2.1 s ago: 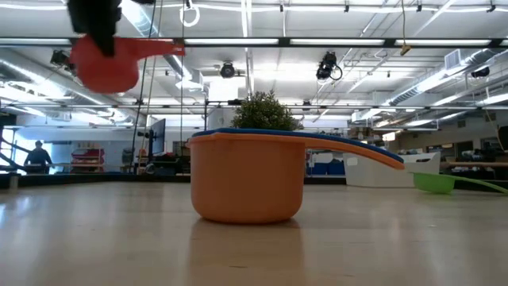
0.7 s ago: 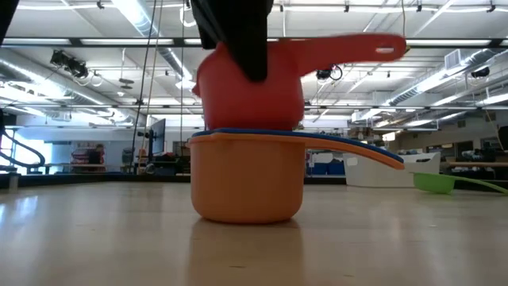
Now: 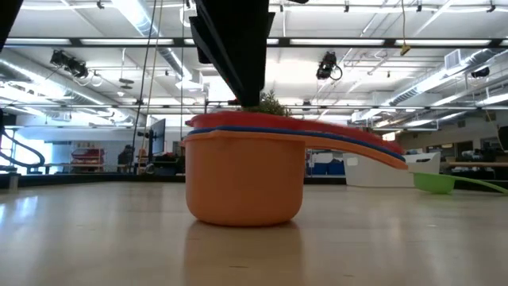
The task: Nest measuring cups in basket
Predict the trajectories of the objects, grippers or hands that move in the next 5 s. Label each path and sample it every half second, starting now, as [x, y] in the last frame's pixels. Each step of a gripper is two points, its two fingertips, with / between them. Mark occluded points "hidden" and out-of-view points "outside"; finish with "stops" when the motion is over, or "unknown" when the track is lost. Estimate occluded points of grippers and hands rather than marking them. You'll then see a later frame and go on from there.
robot's left gripper: [252, 109]/[257, 96] [218, 68]/[222, 47] outside outside outside outside outside outside outside outside outside

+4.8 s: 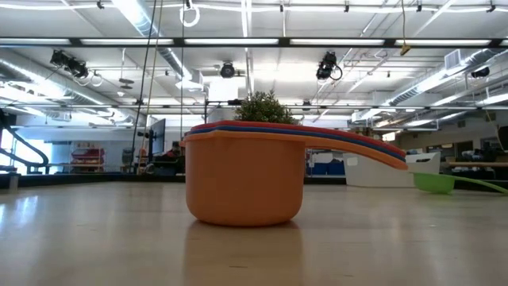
red measuring cup: [259, 160] [259, 160] [259, 160] [259, 160] [259, 160] [259, 160] [259, 160] [259, 160] [259, 160] [252, 159] [242, 159]
orange measuring cup: [258, 175] [258, 175] [258, 175] [258, 175] [258, 175] [258, 175] [258, 175] [258, 175] [258, 175] [250, 175] [240, 175]
blue measuring cup: [259, 166] [259, 166] [259, 166] [259, 166] [259, 166] [259, 166] [259, 166] [259, 166] [259, 166] [251, 166] [241, 166]
teal measuring cup: hidden hidden hidden hidden hidden hidden hidden hidden [248, 76] [247, 86] [245, 104]
robot's left gripper: outside outside outside outside outside outside [152, 24]/[152, 23] [225, 74]/[225, 73] [229, 126]/[229, 125] [233, 149]/[233, 149] [227, 135]/[229, 125]

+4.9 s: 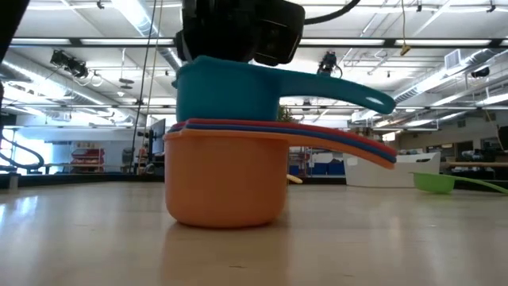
teal measuring cup: [245, 98] [243, 125] [241, 141] [241, 141] [241, 141] [242, 142] [244, 142] [244, 149] stops
robot's left gripper: [230, 140]/[232, 133] [239, 131]/[242, 123] [234, 44]/[234, 44] outside outside [224, 147]/[224, 147] [318, 139]/[318, 139] [348, 27]/[348, 27] outside [240, 29]/[241, 28] [236, 69]/[240, 67]
robot's right gripper: outside outside outside outside outside [340, 12]/[340, 12] [340, 23]/[339, 24] [342, 11]/[341, 12] outside outside outside

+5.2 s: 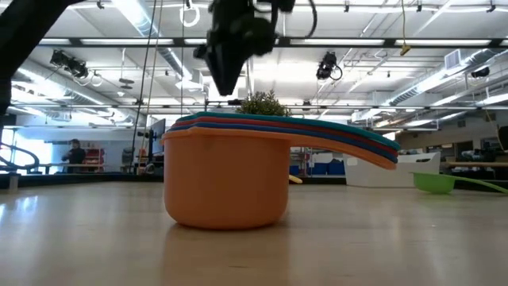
yellow measuring cup: [256, 180] [256, 180] [256, 180] [256, 180] [256, 180] [256, 180] [257, 170] [254, 121] [252, 72] hidden hidden
robot's left gripper: [223, 97]/[228, 96] [246, 133]/[249, 132] [245, 135]/[248, 132] [252, 144]/[252, 141] [251, 162]/[251, 161] [251, 167]/[251, 167] [250, 186]/[250, 187] [254, 163]/[255, 163] [258, 80]/[259, 79] [247, 12]/[248, 11] outside

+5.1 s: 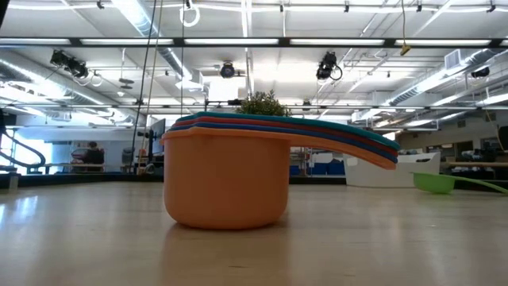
red measuring cup: [242, 159] [242, 159] [235, 158] [221, 158] stops
orange measuring cup: [240, 175] [240, 175] [234, 174] [219, 175] stops
blue measuring cup: [241, 166] [241, 166] [235, 165] [220, 165] stops
teal measuring cup: [244, 149] [244, 149] [237, 148] [222, 148] stops
yellow measuring cup: hidden hidden [218, 37] [244, 70] [233, 75] [227, 103] [226, 128] [225, 137] stops
robot's left gripper: outside outside [219, 48]/[219, 45] [240, 95]/[240, 93] [227, 101]/[227, 99] [224, 108]/[225, 98] [229, 86]/[234, 63] [330, 11]/outside [344, 36]/[354, 23] [311, 51]/[319, 41] [222, 36]/[227, 30]
robot's right gripper: outside outside outside outside outside outside outside outside [430, 1]/[430, 1] [438, 39]/[438, 42] [424, 74]/[431, 77]

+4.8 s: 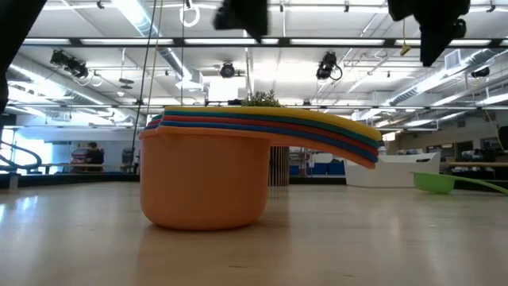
green measuring cup: [444, 183] [444, 183] [444, 183] [444, 183] [444, 183] [444, 182] [441, 181] [422, 143] [385, 92] [346, 62] [338, 32]
robot's left gripper: [260, 43]/[265, 35] [212, 26]/[216, 20] [212, 26]/[216, 21] [211, 25]/[216, 20] [210, 26]/[216, 20] [211, 26]/[216, 20] [211, 26]/[216, 20] [211, 26]/[216, 20] outside outside outside
robot's right gripper: [424, 60]/[427, 64] [423, 93]/[432, 96] [421, 129]/[429, 132] [410, 147]/[418, 150] [418, 166]/[428, 168] [421, 181]/[429, 182] [416, 178]/[417, 179] [396, 137]/[397, 137] [363, 85]/[363, 86] [318, 57]/[319, 58] [302, 18]/[303, 19]

